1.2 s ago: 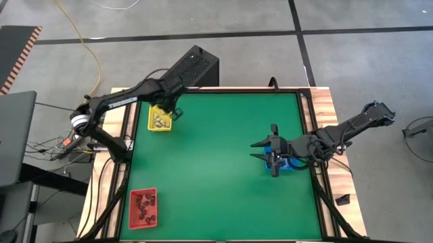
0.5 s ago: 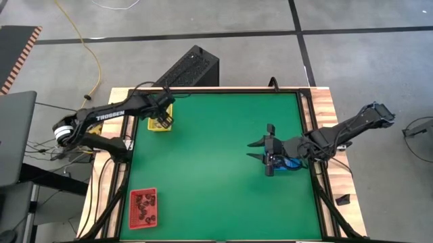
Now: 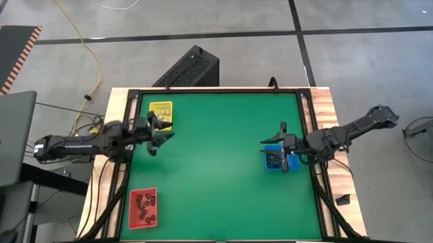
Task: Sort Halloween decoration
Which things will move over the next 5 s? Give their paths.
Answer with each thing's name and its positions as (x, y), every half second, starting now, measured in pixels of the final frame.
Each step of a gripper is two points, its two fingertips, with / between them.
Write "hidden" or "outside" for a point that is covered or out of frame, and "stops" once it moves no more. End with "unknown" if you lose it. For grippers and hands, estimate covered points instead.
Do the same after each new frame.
robot's left gripper: (174, 124)/(175, 133) (168, 132)/(168, 141) (171, 137)/(171, 147) stops
robot's right gripper: (259, 150)/(259, 142) (266, 138)/(266, 138) stops

